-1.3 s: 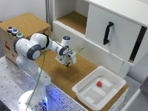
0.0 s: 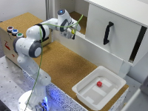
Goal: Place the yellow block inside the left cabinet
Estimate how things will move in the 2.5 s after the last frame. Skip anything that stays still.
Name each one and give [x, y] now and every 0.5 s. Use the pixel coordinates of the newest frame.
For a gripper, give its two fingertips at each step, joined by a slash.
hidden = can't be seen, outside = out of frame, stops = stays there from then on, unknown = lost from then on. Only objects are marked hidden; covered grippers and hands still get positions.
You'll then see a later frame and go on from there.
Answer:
yellow block: [73, 31] [76, 29] [79, 27] [81, 26] stops
gripper: [75, 30]/[72, 29] [80, 24]/[77, 23] [81, 22]/[77, 20] [75, 23]/[69, 20] [68, 30]/[63, 27] [63, 38]/[57, 35]

